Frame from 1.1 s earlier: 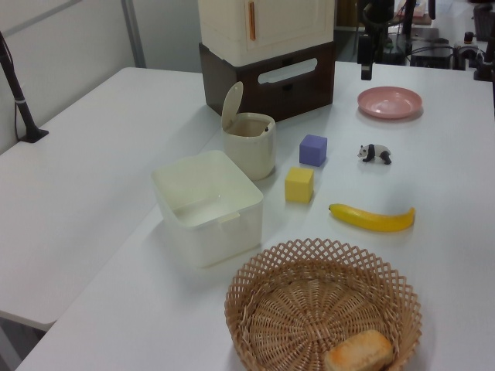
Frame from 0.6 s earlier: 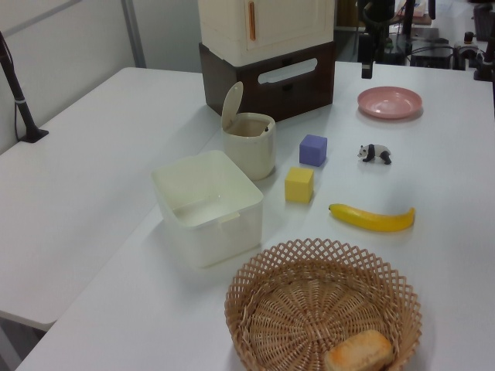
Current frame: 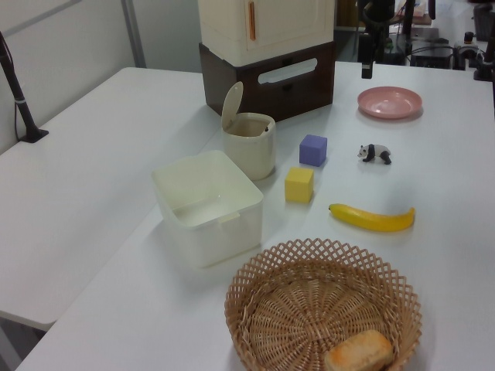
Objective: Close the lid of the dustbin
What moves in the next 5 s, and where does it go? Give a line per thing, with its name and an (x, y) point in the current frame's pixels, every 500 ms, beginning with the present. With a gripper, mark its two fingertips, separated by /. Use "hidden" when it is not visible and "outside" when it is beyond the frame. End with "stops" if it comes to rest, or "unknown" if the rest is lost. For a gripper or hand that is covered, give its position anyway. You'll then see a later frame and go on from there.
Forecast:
gripper: (378, 62)/(367, 78) (378, 62)/(367, 78) (378, 63)/(367, 79) (377, 64)/(366, 80) (375, 71)/(369, 81) (369, 81)/(369, 81) (357, 80)/(357, 80) (318, 75)/(318, 75) (268, 69)/(268, 69) (236, 60)/(236, 60) (226, 64)/(226, 64)

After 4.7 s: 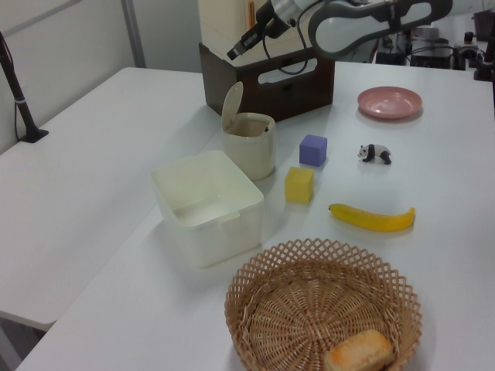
cream dustbin lid: (232, 106) (232, 106) (232, 106) (238, 109) (244, 117) (248, 124) stops
gripper: (231, 57)/(230, 57) (226, 72)/(226, 72) (226, 81)/(225, 81) (237, 94)/(236, 94) (247, 105)/(247, 105) (254, 127)/(254, 127) (254, 124)/(254, 124) (276, 94)/(276, 94) (325, 74)/(325, 74) (349, 66)/(348, 68) (353, 61)/(348, 74)

